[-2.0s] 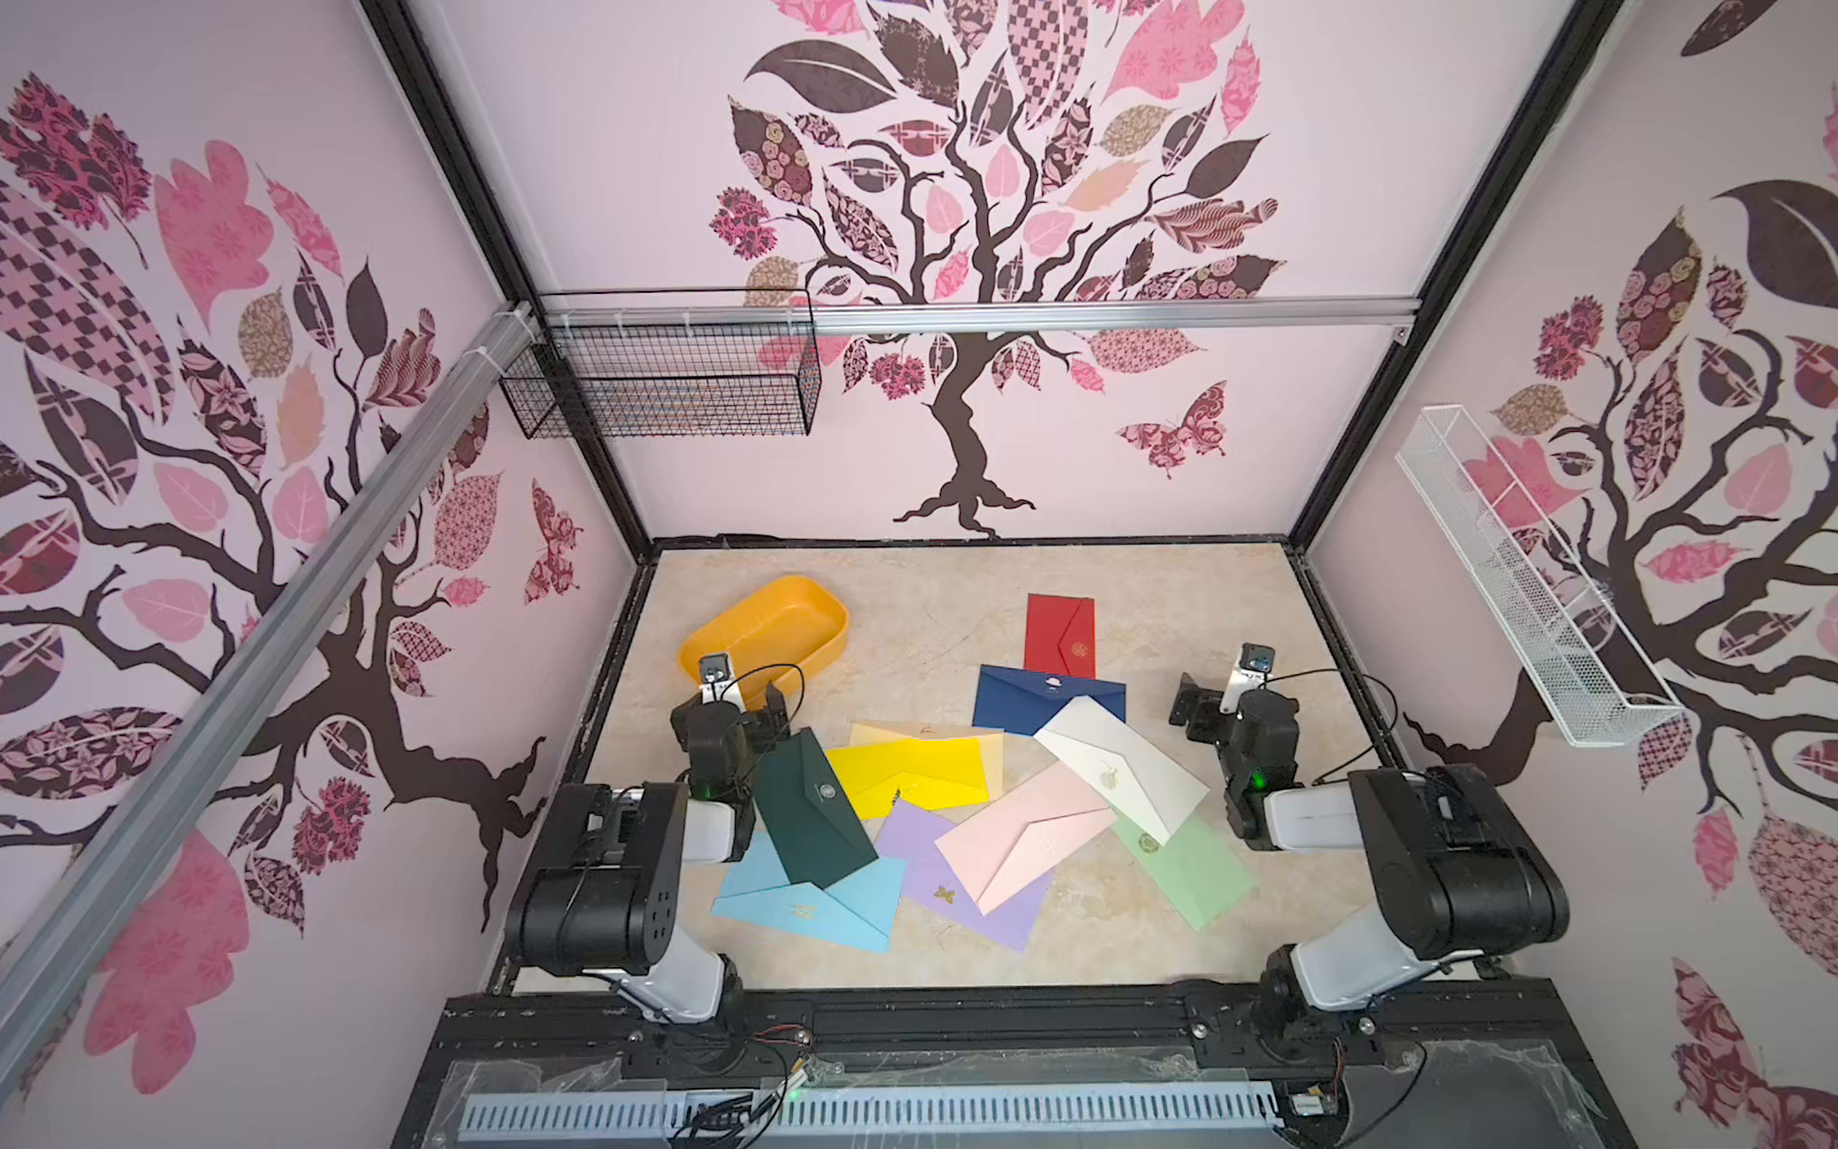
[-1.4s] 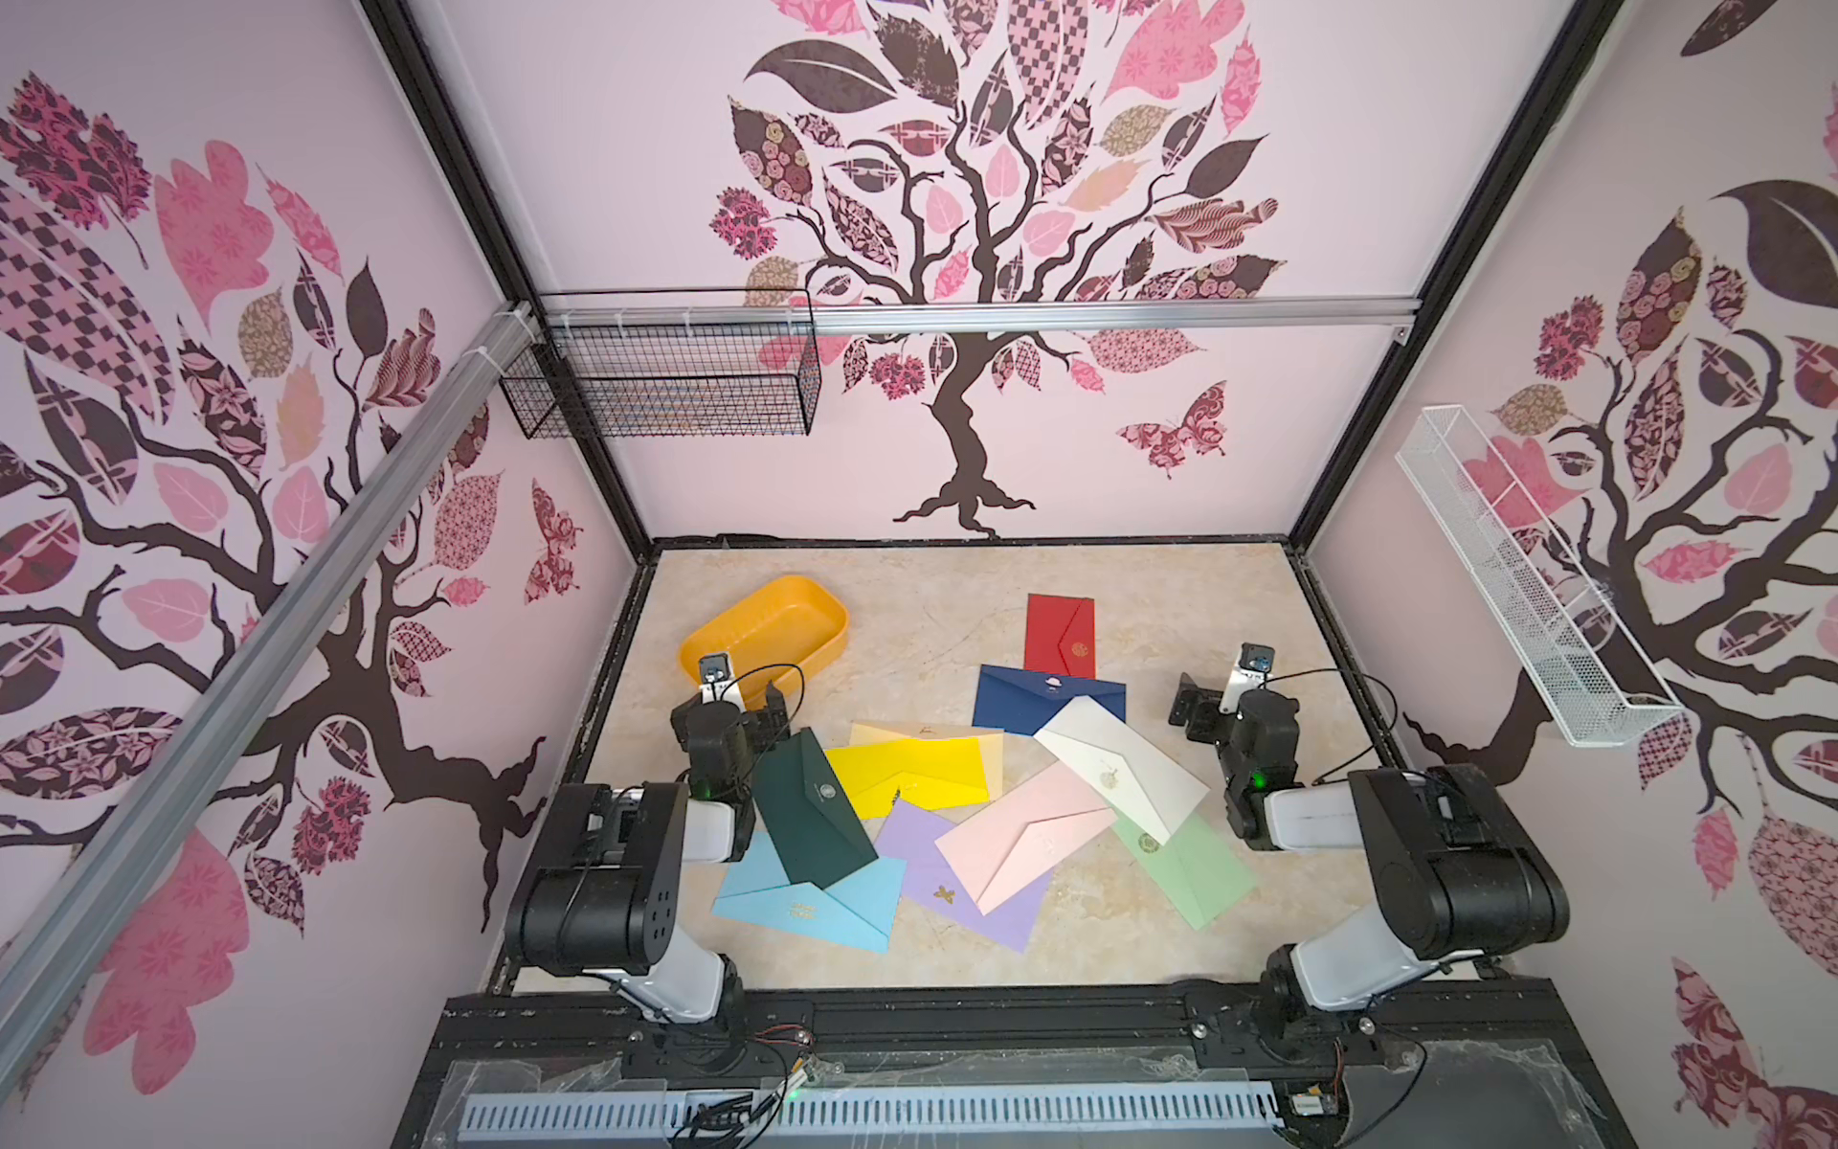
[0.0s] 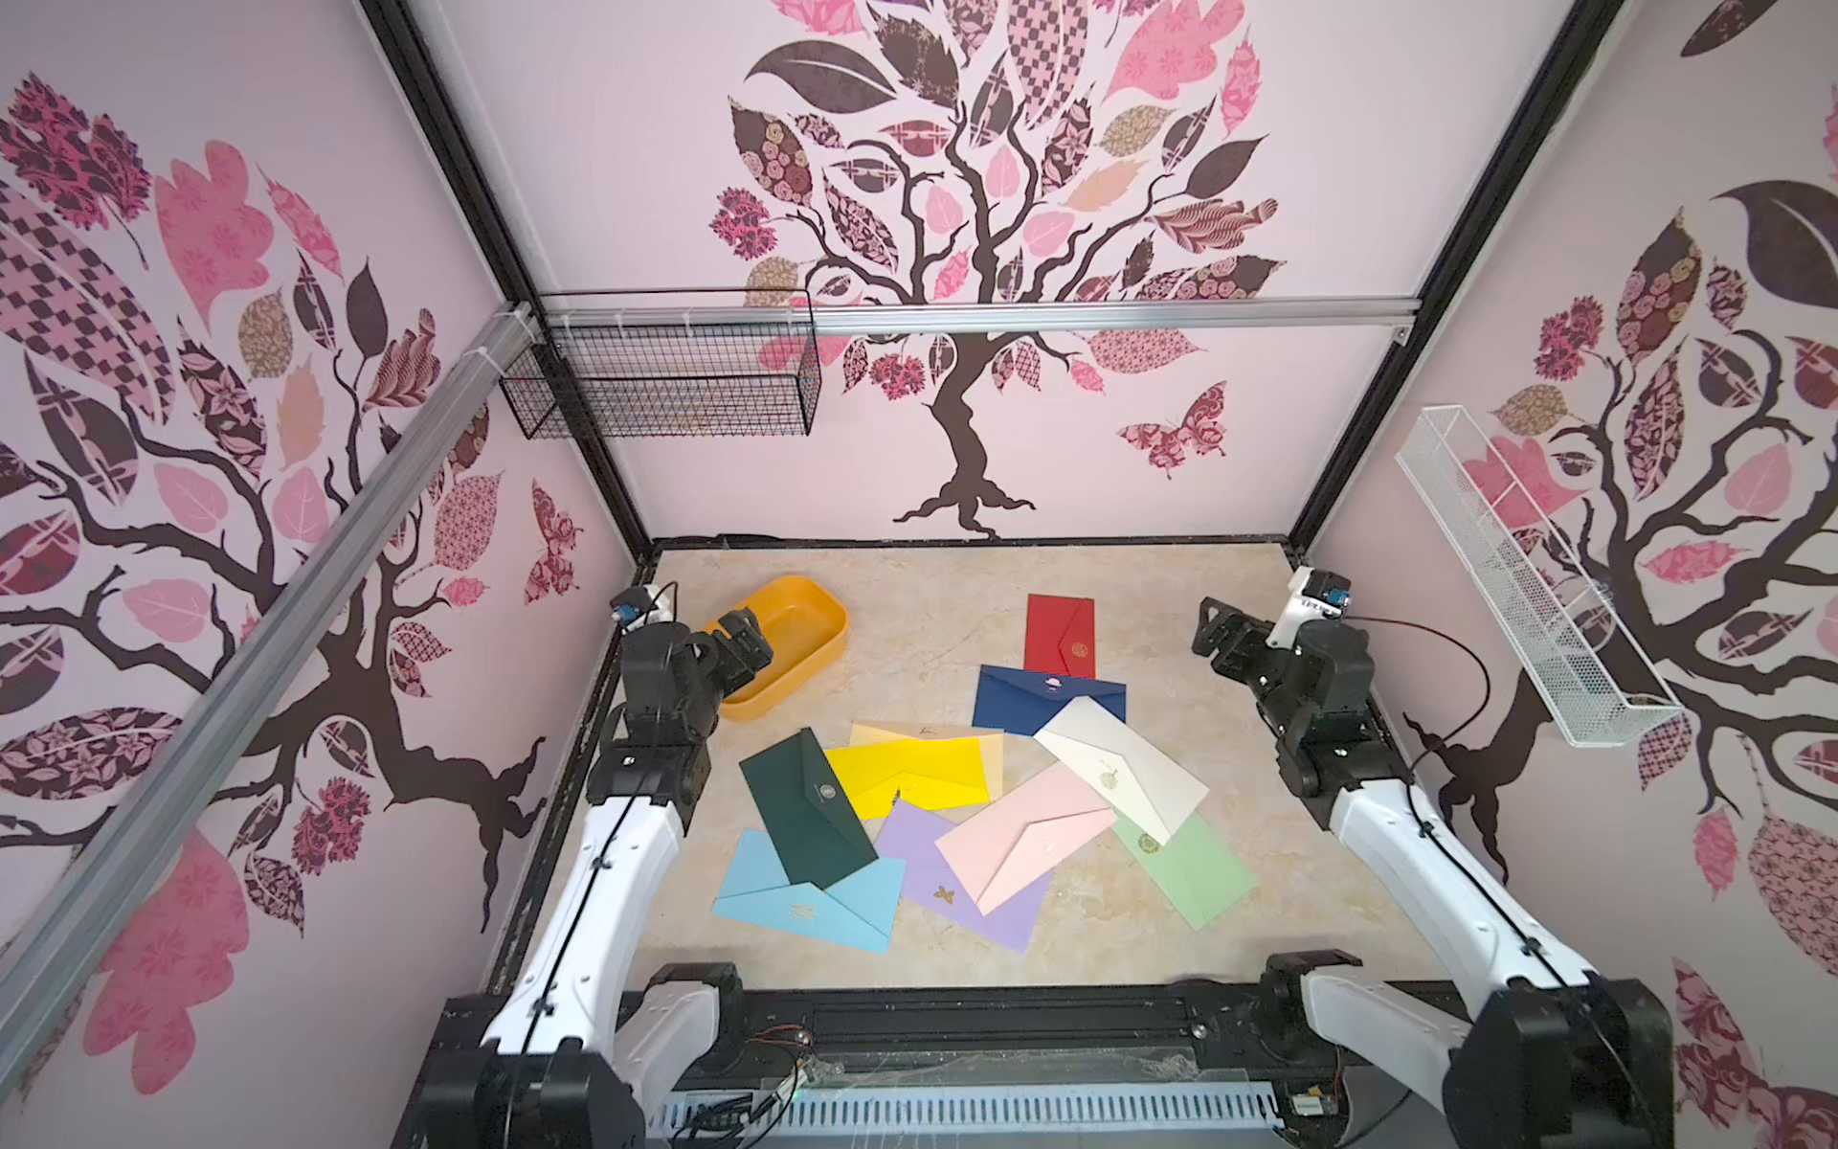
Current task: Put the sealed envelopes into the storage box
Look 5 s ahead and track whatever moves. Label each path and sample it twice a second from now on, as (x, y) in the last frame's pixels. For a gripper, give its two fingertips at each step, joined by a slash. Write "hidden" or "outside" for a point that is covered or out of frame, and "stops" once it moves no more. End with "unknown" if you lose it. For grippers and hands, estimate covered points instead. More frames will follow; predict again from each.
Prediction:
robot's left gripper: (692, 648)/(750, 611) (791, 784)/(805, 774) (800, 786)/(802, 784) (801, 787)/(803, 785) (800, 801)/(803, 800) (808, 754)/(810, 752) (814, 786)/(816, 784) (812, 794)/(815, 793) (807, 801)/(810, 799) (803, 811)/(805, 809) (804, 817)/(806, 815)
robot's right gripper: (1204, 600)/(1262, 623) (1033, 714)/(1078, 709) (964, 781)/(1002, 770) (920, 779)/(947, 772) (903, 791)/(921, 787) (886, 785)/(901, 783) (869, 774)/(885, 772) (862, 798)/(879, 795) (853, 815)/(871, 813) (851, 820)/(870, 817) (845, 831)/(864, 827)

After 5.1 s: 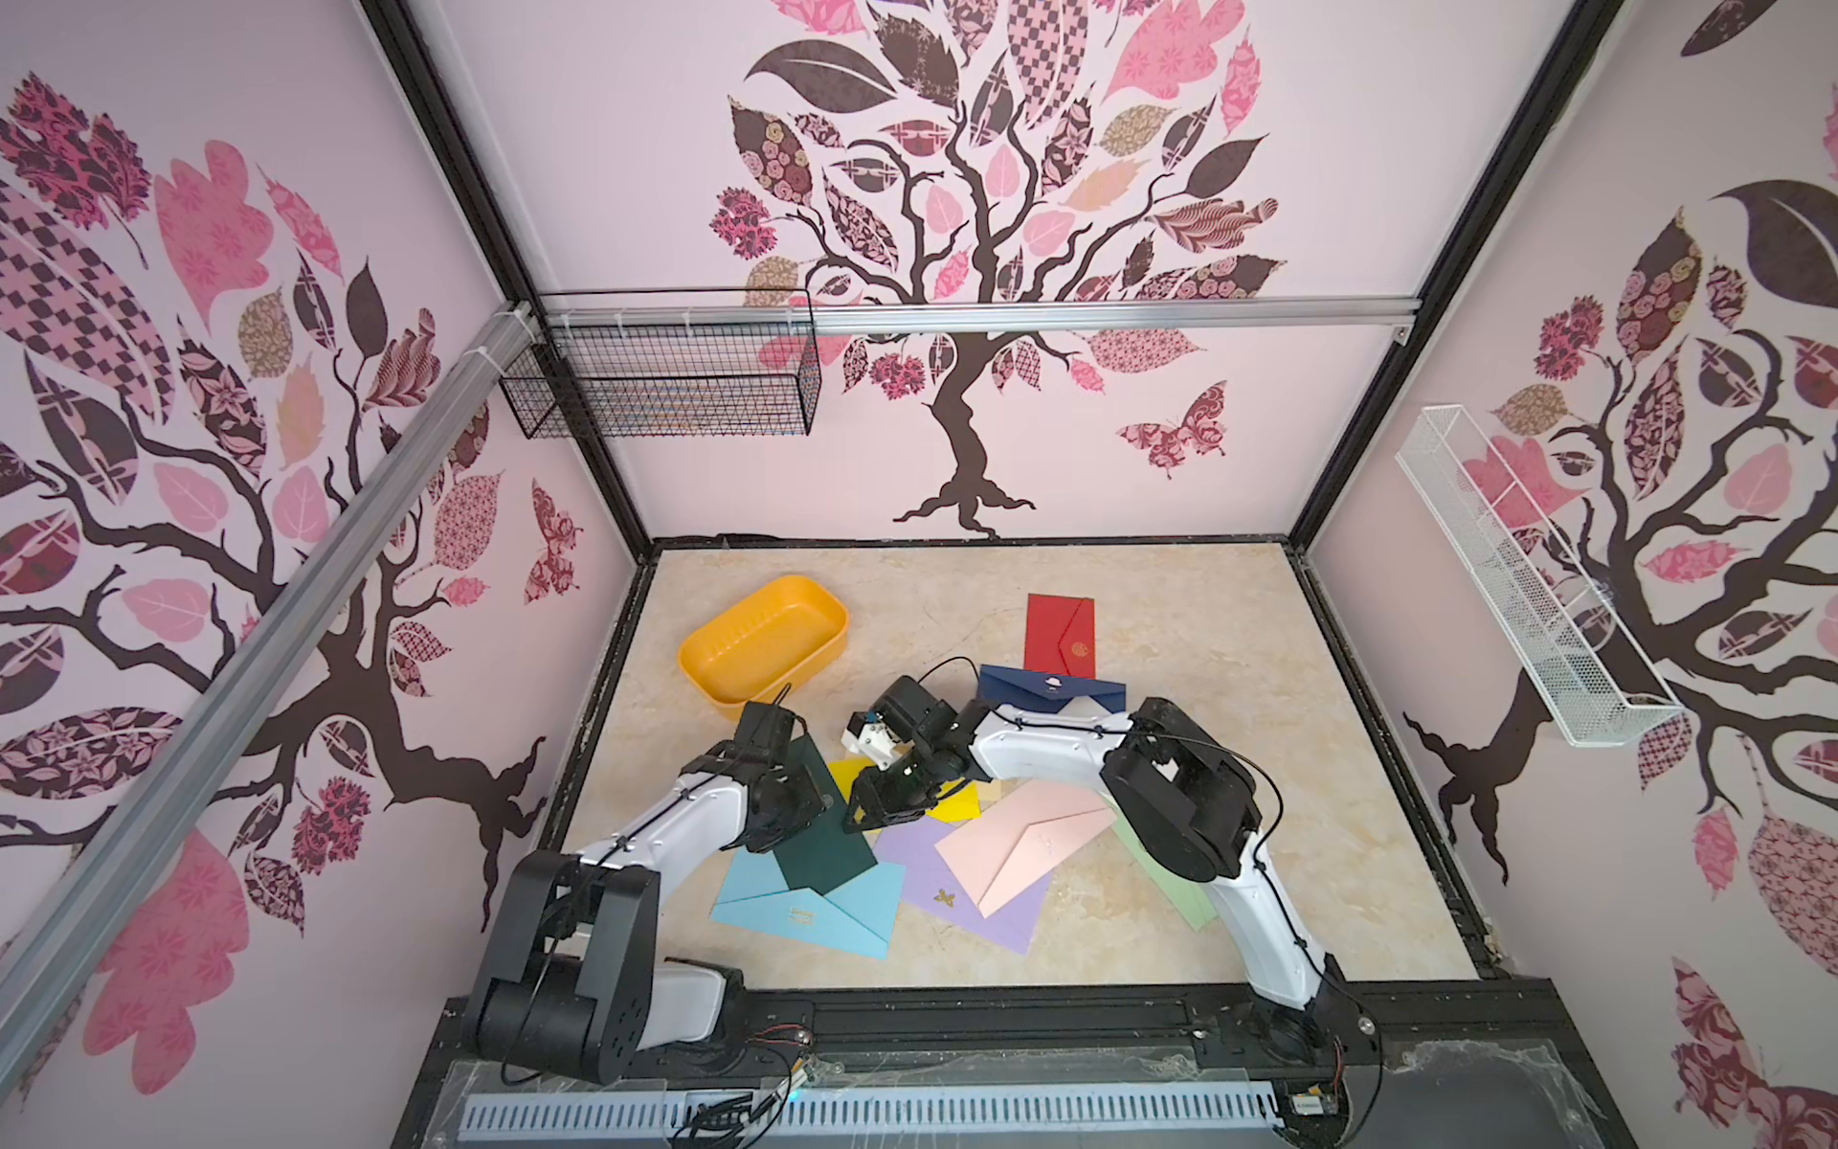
pink envelope: (1025, 839) (1025, 863) (1023, 877) (1022, 879) (1022, 879) (1022, 879) (1011, 882) (982, 867) stops
lavender envelope: (959, 879) (950, 905) (945, 922) (945, 925) (945, 925) (945, 925) (945, 925) (922, 913) (908, 899) stops
robot's left gripper: (804, 816)/(806, 815) (806, 814)/(808, 813) (809, 813)/(811, 811) (810, 804)/(812, 803) (822, 786)/(823, 785) (960, 873)/(961, 873) (961, 904)/(963, 904) (935, 887)/(937, 887) (913, 846)/(915, 846) (960, 872)/(962, 872) (950, 895)/(952, 895)
robot's right gripper: (844, 831)/(865, 827) (840, 838)/(859, 837) (834, 846)/(854, 847) (874, 813)/(894, 810) (990, 881)/(1011, 875) (1060, 857)/(1079, 857) (1050, 887)/(1064, 889) (1007, 869)/(1022, 872) (1038, 797)/(1065, 805) (1050, 804)/(1079, 813) (1047, 810)/(1075, 820)

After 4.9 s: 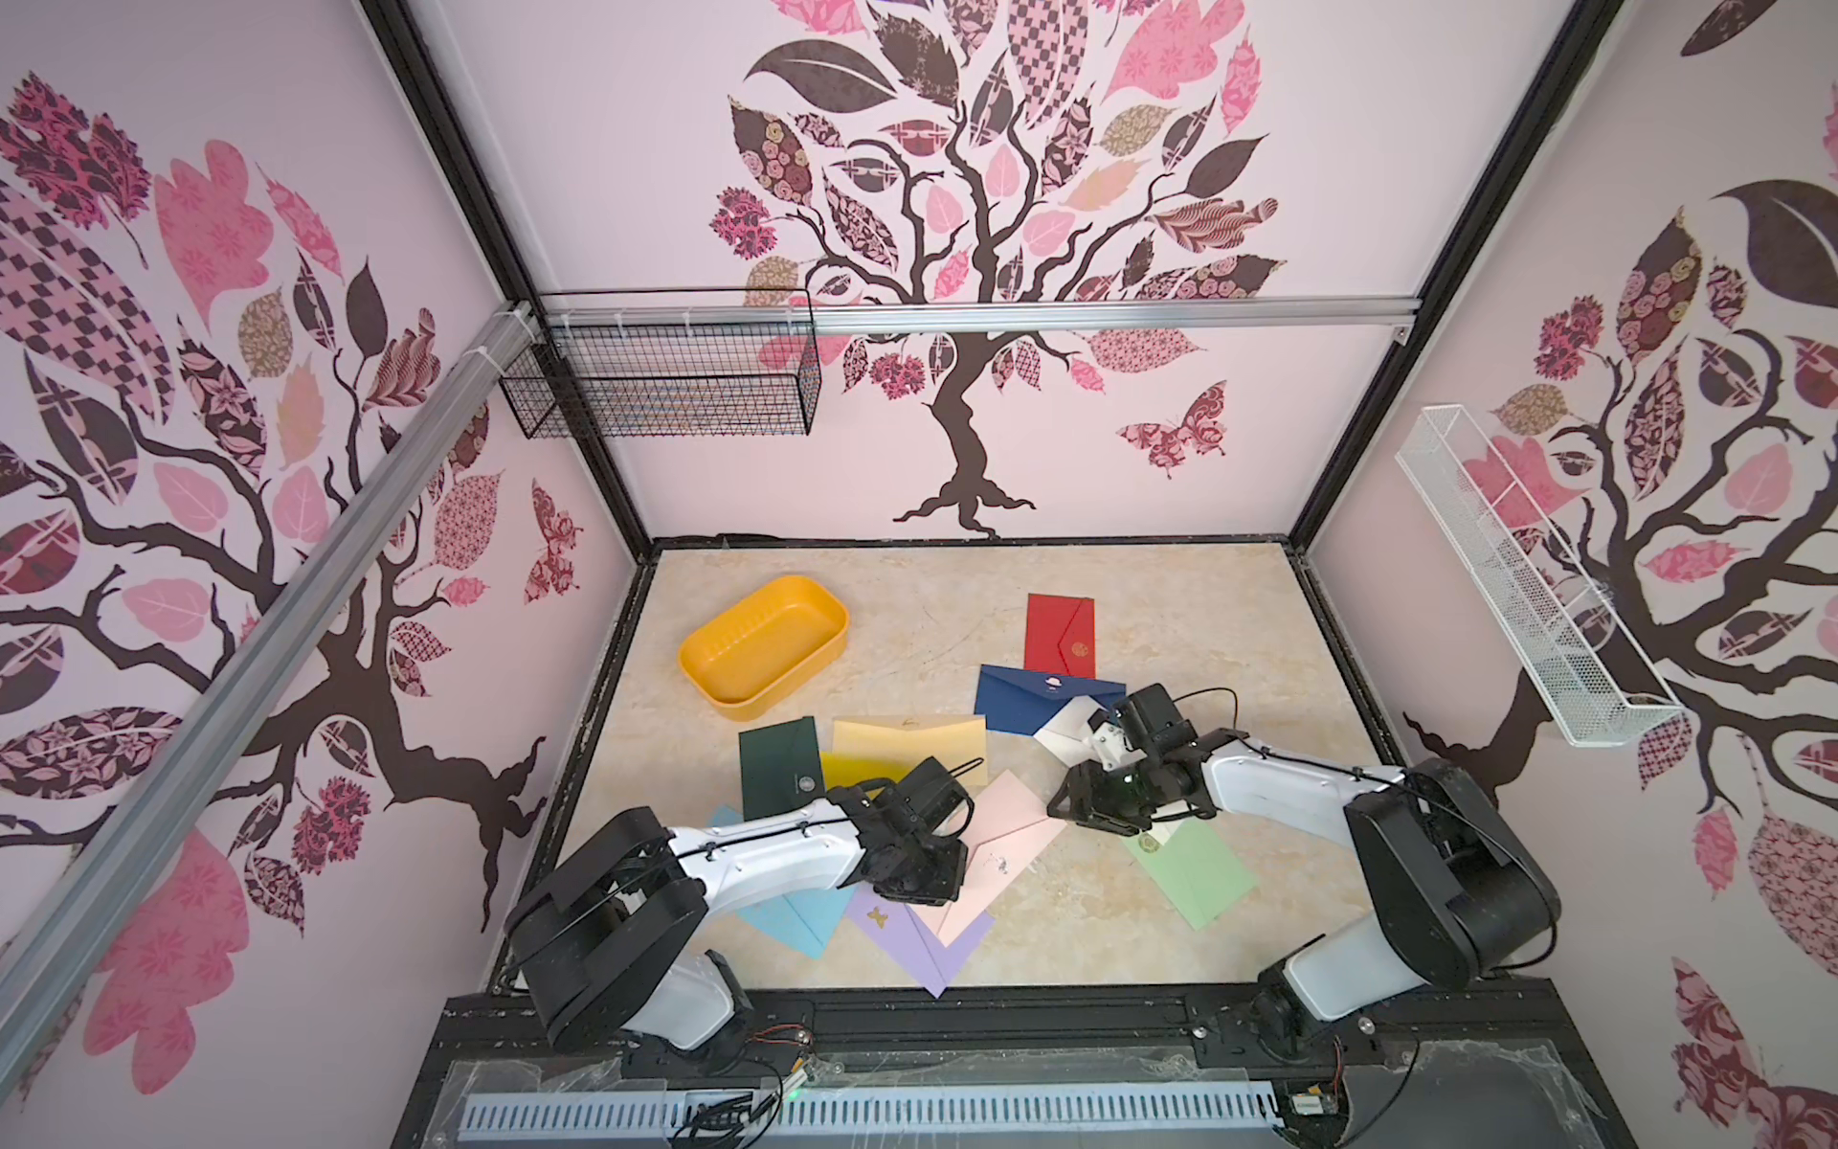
robot's right gripper: (1049, 811)/(1078, 821) (1043, 810)/(1070, 820) (1039, 799)/(1064, 811) (1028, 798)/(1047, 812) (1042, 793)/(1065, 806) (1048, 776)/(1071, 788) (1040, 783)/(1059, 796) (1042, 792)/(1061, 807) (1048, 800)/(1070, 811) (1029, 785)/(1049, 799) (1017, 792)/(1034, 808)

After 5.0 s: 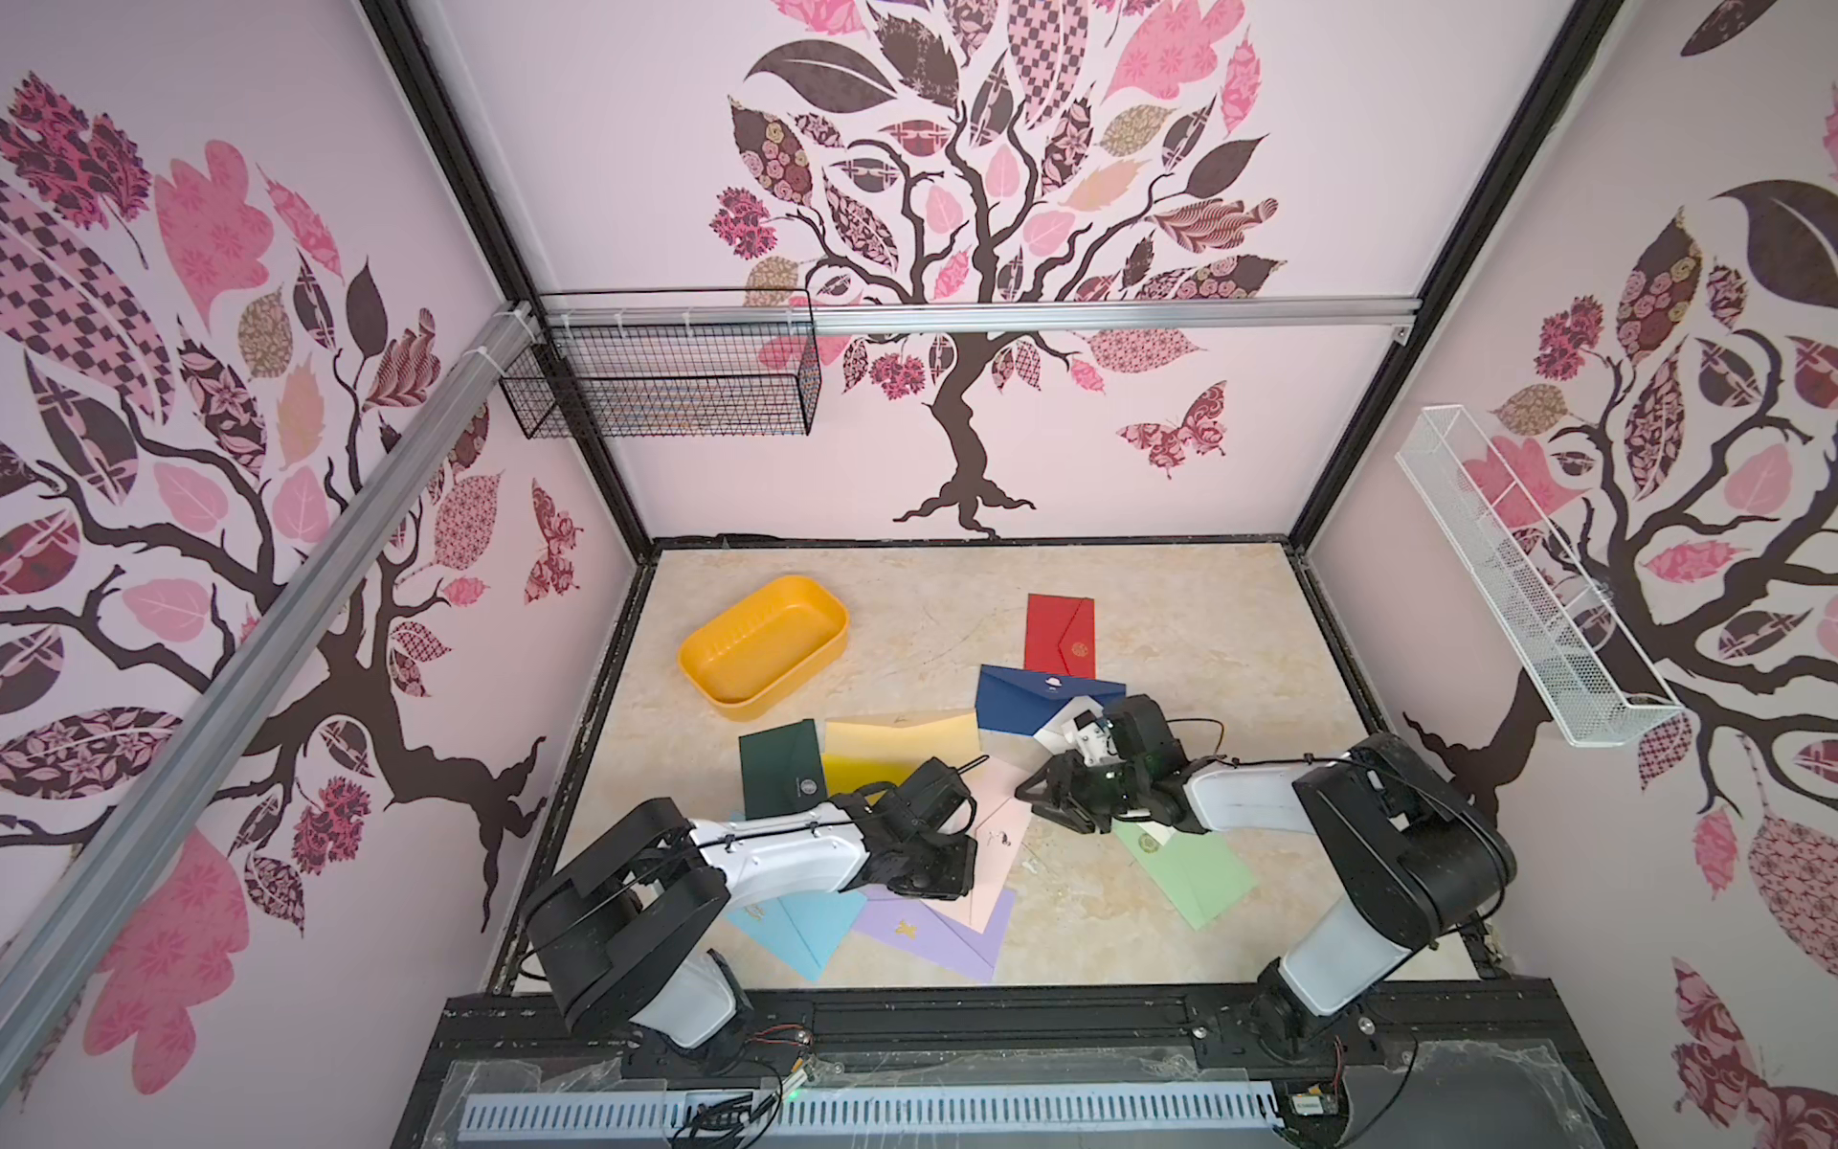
pink envelope: (974, 842) (974, 842) (974, 842) (975, 842) (982, 842) (986, 838) (990, 834) (1009, 808) (1025, 737) (1012, 690) (1021, 698)
robot's left gripper: (967, 885)/(969, 885) (955, 827)/(957, 827) (909, 850)/(932, 850) (903, 859)/(935, 859) (933, 858)/(958, 857) (945, 848)/(968, 844) (965, 838)/(971, 837) (979, 827)/(981, 827) (1009, 758)/(1010, 758) (986, 712)/(987, 712) (991, 715)/(992, 715)
robot's right gripper: (1017, 792)/(1034, 808) (1031, 798)/(1051, 813) (1023, 809)/(1045, 824) (1014, 813)/(1037, 828) (1003, 813)/(1024, 828) (1002, 812)/(1022, 828) (1002, 813)/(1022, 828) (1030, 797)/(1056, 813) (1070, 731)/(1088, 738) (1064, 707)/(1069, 710) (1052, 691)/(1052, 691)

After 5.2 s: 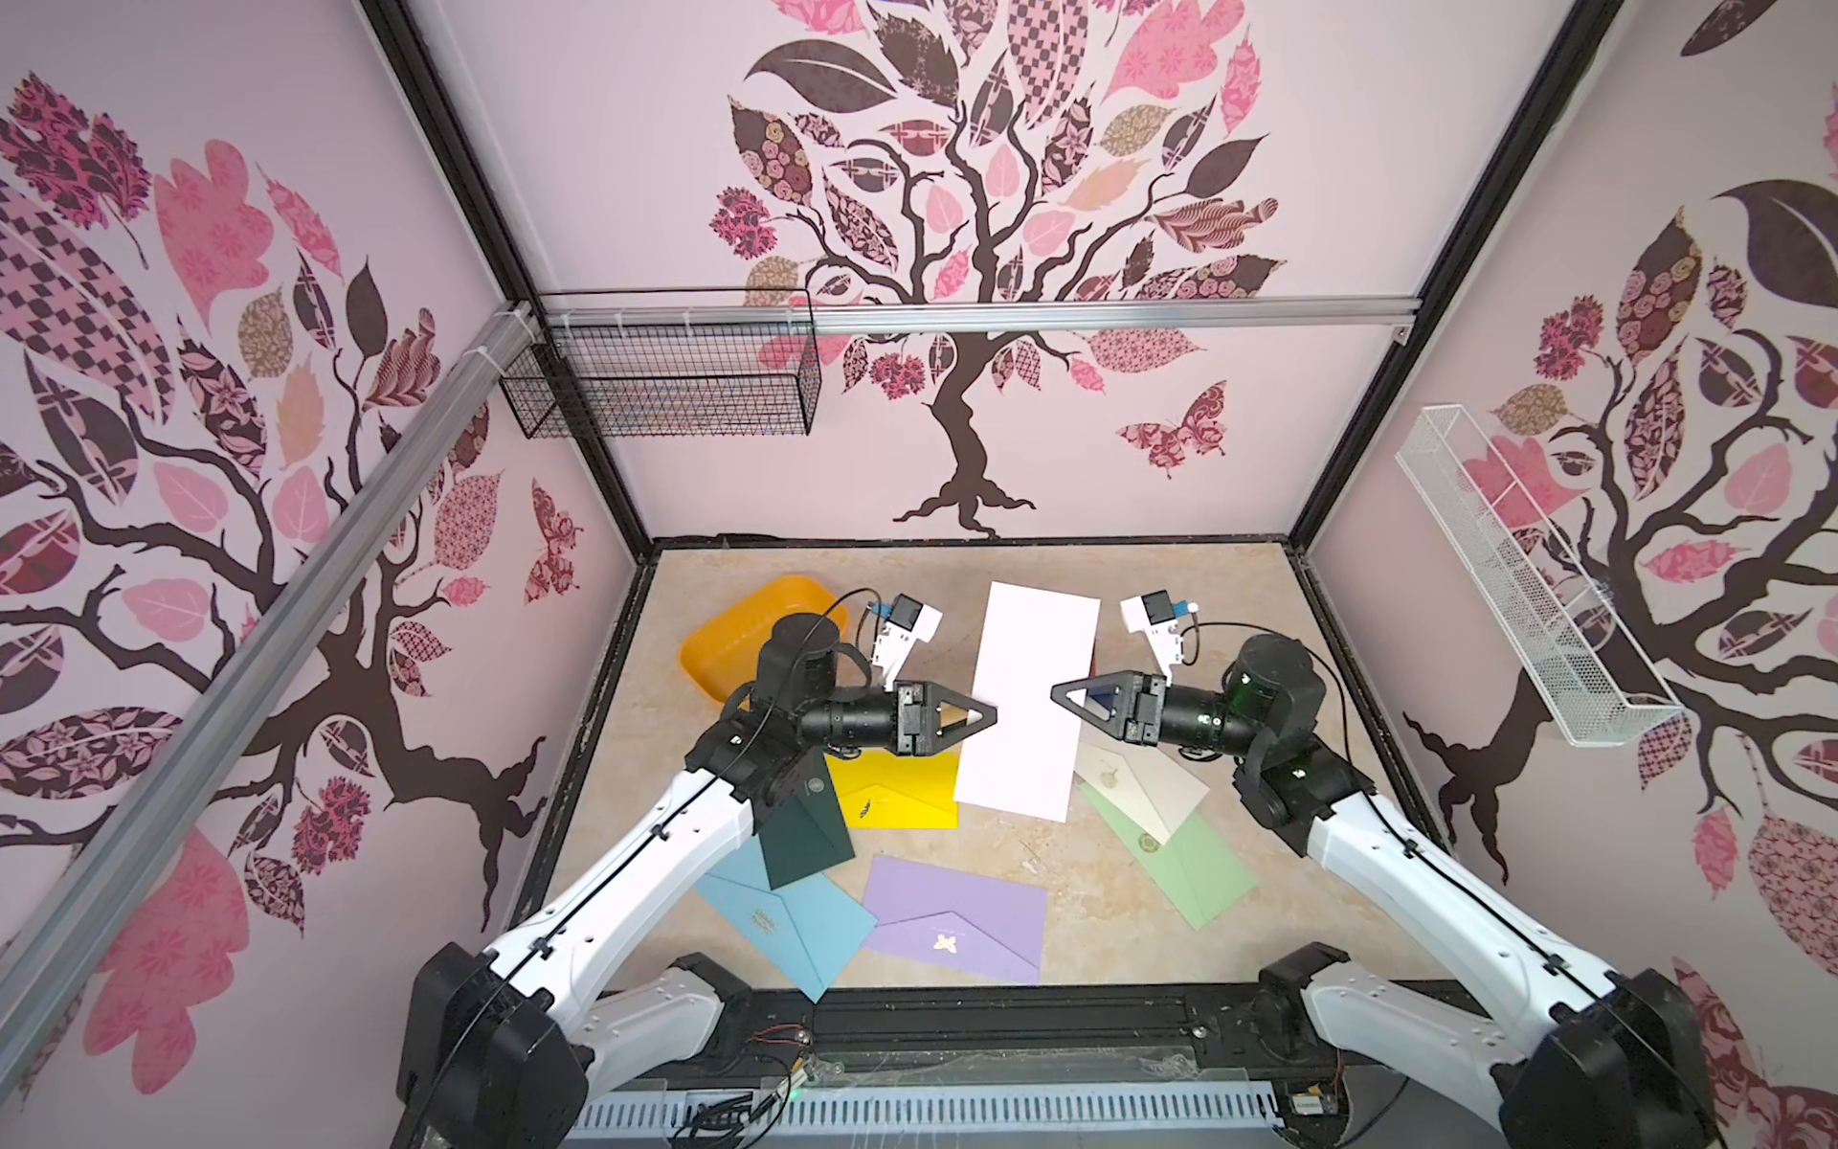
orange storage box: (764, 641) (764, 641) (764, 641) (766, 641) (820, 647) (886, 659) (929, 684) (963, 709) (967, 725) stops
pink envelope: (1025, 701) (1067, 703) (1080, 727) (1078, 737) (1081, 742) (1088, 748) (1113, 750) (1146, 743) (1164, 727) (1113, 657) (1029, 662)
robot's left gripper: (985, 714)/(996, 716) (824, 620)/(870, 606) (816, 602)/(857, 599) (828, 610)/(856, 608) (870, 616)/(875, 616) (966, 649)/(971, 650) (999, 683)/(1005, 685) (1034, 700)/(1040, 702) (1033, 726)/(1065, 735) (942, 656)/(983, 654) (816, 739)/(848, 720)
robot's right gripper: (1053, 691)/(1054, 691) (1090, 684)/(1091, 684) (1093, 715)/(1094, 716) (1092, 726)/(1093, 726) (1092, 730)/(1093, 730) (1101, 736)/(1102, 736) (1120, 735)/(1121, 735) (1161, 730)/(1162, 730) (1177, 717)/(1178, 717) (1133, 647)/(1135, 647) (1018, 644)/(1019, 643)

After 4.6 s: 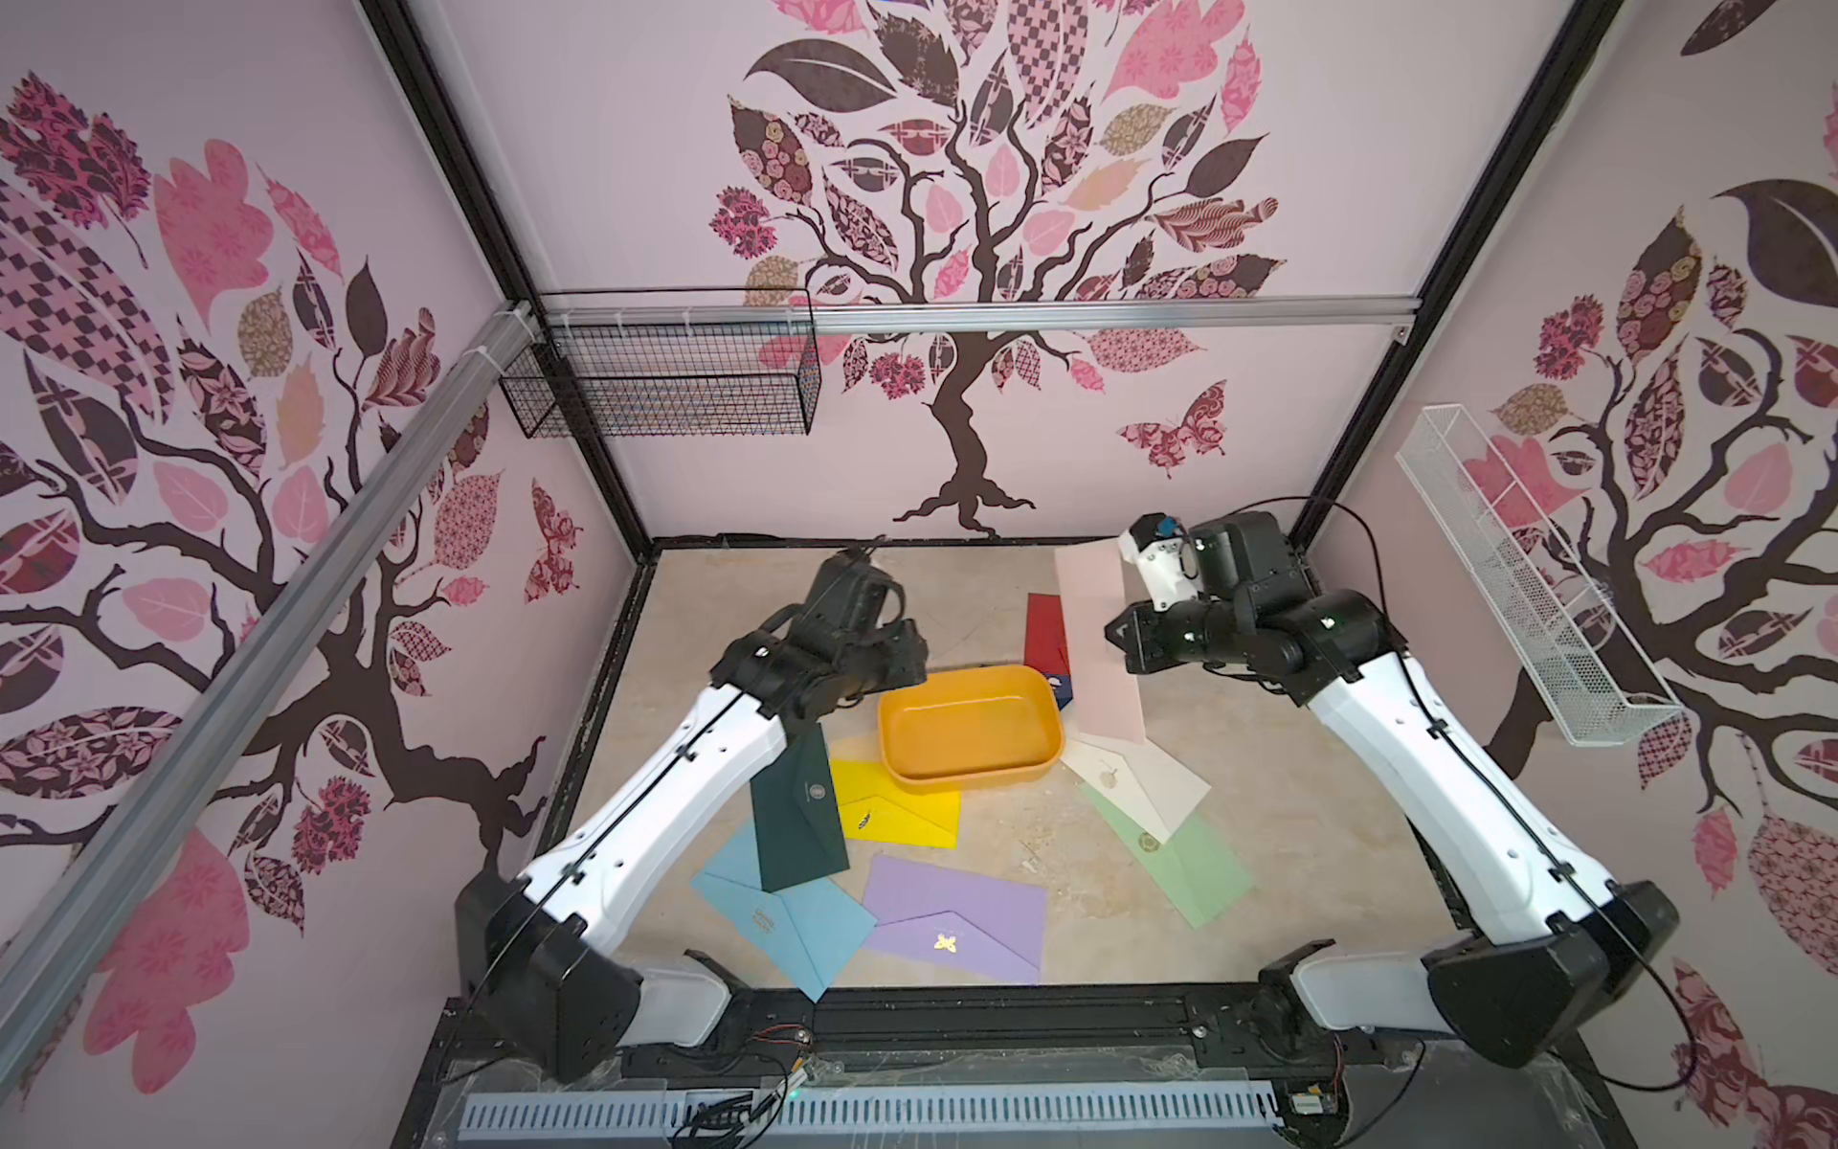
pink envelope: (1100, 641) (1011, 667) (982, 689) stops
robot's left gripper: (888, 655)/(928, 648) (817, 746)/(848, 726) (806, 762)/(834, 740) (827, 765)/(850, 745) (834, 764)/(857, 745) (835, 764)/(857, 744) (834, 764)/(857, 743) (831, 763)/(855, 743) (842, 772)/(865, 757) (902, 888)/(912, 886) (897, 898)/(904, 897)
robot's right gripper: (1108, 634)/(1109, 634) (1007, 654)/(1007, 652) (995, 688)/(994, 687) (981, 699)/(981, 698) (979, 705)/(979, 704) (973, 700)/(968, 683) (967, 687)/(960, 659) (962, 685)/(958, 654) (954, 621)/(979, 593) (1076, 822)/(1105, 820) (1072, 900)/(1102, 916)

